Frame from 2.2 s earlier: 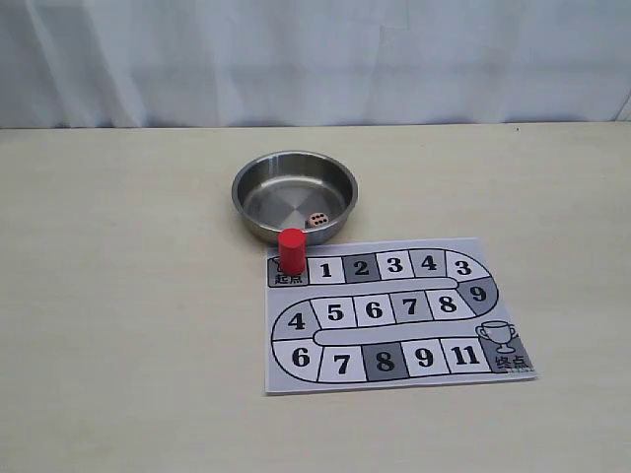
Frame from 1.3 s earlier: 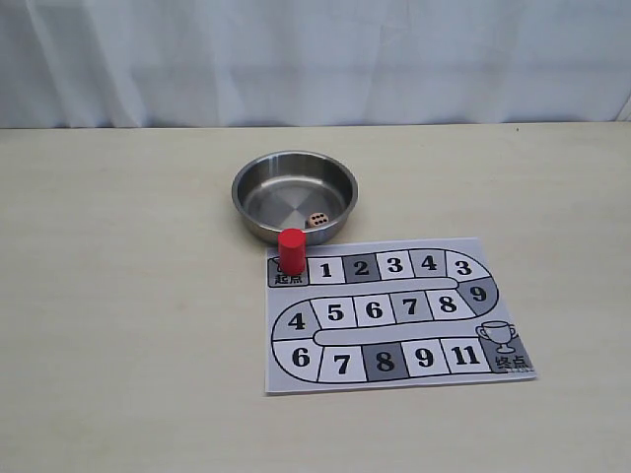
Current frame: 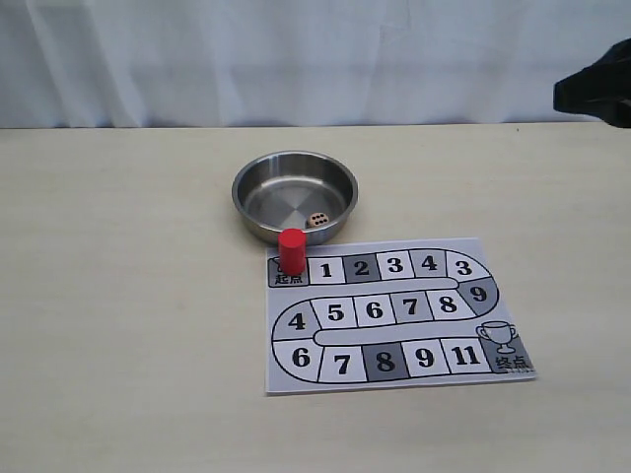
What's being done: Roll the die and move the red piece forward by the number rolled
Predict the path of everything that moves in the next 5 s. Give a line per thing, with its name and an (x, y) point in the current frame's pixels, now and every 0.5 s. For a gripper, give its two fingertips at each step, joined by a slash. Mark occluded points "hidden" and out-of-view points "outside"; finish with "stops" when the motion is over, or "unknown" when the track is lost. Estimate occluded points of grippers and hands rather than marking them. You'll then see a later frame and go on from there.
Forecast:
wooden die: (317, 223) (317, 223) (317, 223) (317, 223) (317, 223) (317, 223) (317, 223) (318, 220) (314, 211) (323, 200) (336, 189)
robot's right gripper: (557, 94)/(607, 92) (409, 136)/(451, 125) (315, 164)/(358, 150) (302, 190)/(340, 175) (291, 207)/(327, 192) (295, 202)/(332, 192) (291, 220)/(328, 206) (294, 226)/(333, 214) (299, 214)/(321, 207) (293, 193)/(315, 187) (311, 173)/(334, 167)

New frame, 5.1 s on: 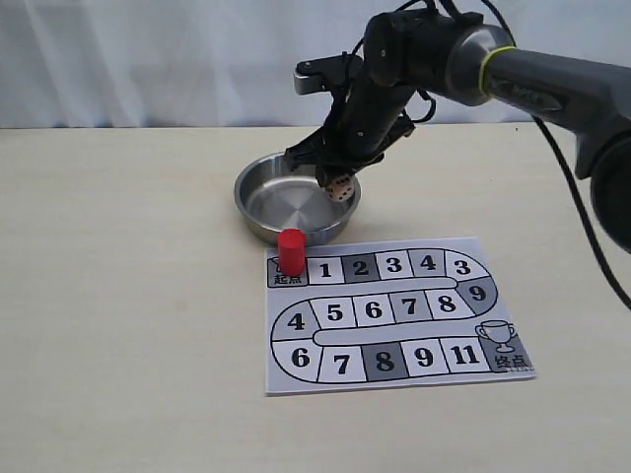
wooden die: (339, 187) (431, 219) (527, 250) (375, 288) (274, 327) (263, 342) stops
robot's right gripper: (319, 181)/(342, 174) (453, 219)/(480, 212) (550, 239)/(581, 237) (454, 239)/(508, 244) (481, 242)/(500, 244) (482, 223)/(485, 223) (464, 258)/(467, 257) (349, 310)/(351, 308) (292, 380)/(294, 376) stops

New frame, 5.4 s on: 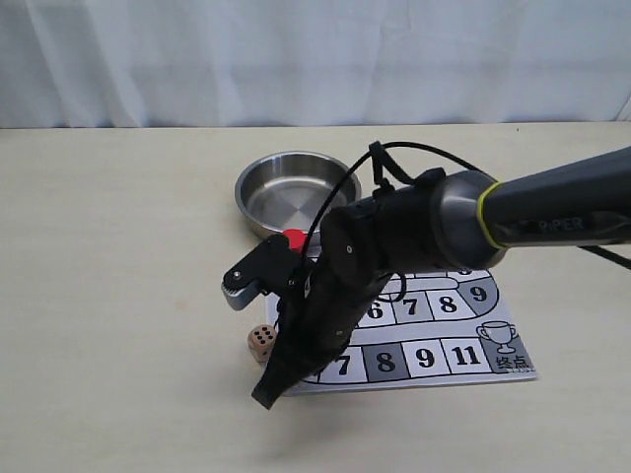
robot's right gripper: (291, 370)/(293, 367) (319, 294)/(344, 284) (262, 239)/(305, 225) (263, 240)/(304, 226) (263, 240)/(304, 227) (260, 233)/(303, 222) (260, 242)/(306, 243) (277, 243)/(323, 243) (274, 249)/(320, 250) (264, 245)/(309, 245) (269, 255)/(313, 253)

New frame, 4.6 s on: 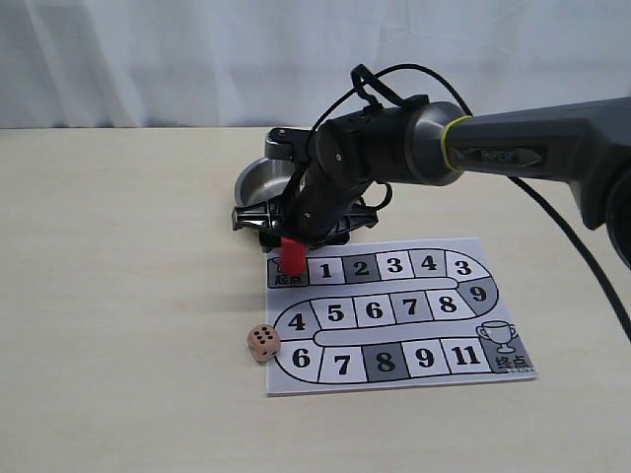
red cylindrical game piece: (293, 252) (293, 252) (294, 256) (316, 255) (339, 247) (356, 244) (371, 259) (384, 251) (398, 243) (430, 241) (434, 236)
robot's right gripper: (265, 244)/(310, 244) (268, 253)/(312, 251) (274, 250)/(304, 248) (306, 244)/(337, 239) (312, 262)/(341, 256) (343, 238)/(374, 233) (350, 259)/(380, 254) (385, 240)/(415, 235) (382, 241)/(412, 237) (413, 236)/(443, 232) (417, 233)/(448, 230)

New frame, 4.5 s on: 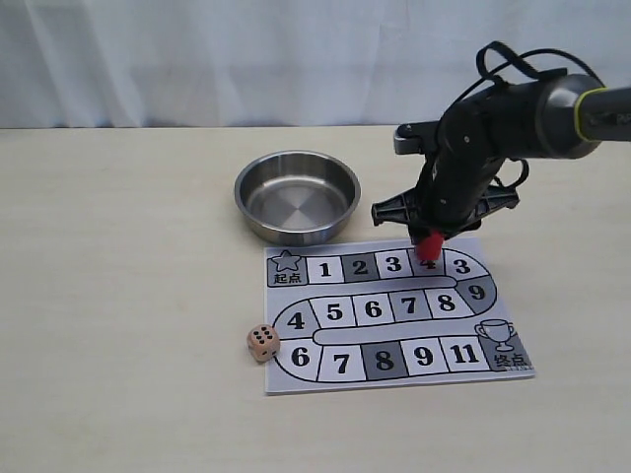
red cylindrical game piece: (430, 241) (434, 236) (451, 247) (459, 253) (471, 246) (478, 263) (477, 277) stops
robot's right gripper: (413, 236)/(443, 232) (417, 233)/(448, 230) (454, 245)/(486, 244) (444, 248)/(475, 250) (452, 240)/(484, 242) (463, 271)/(496, 272) (457, 275)/(494, 275) (482, 239)/(518, 239) (587, 258)/(591, 258) (576, 257)/(580, 257) outside

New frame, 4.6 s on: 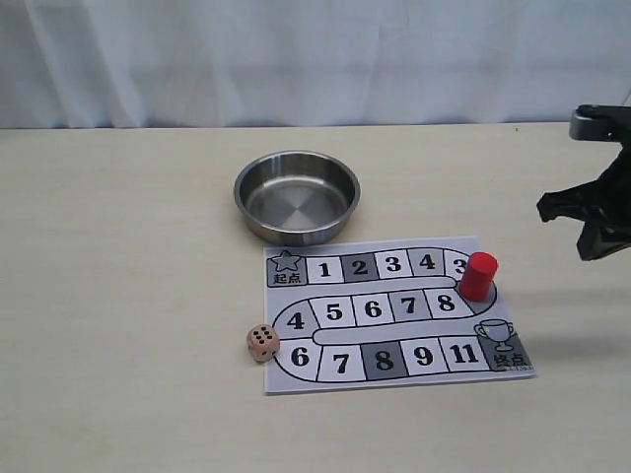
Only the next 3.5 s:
robot's right gripper: (584, 253)/(588, 253) outside outside outside outside outside outside outside

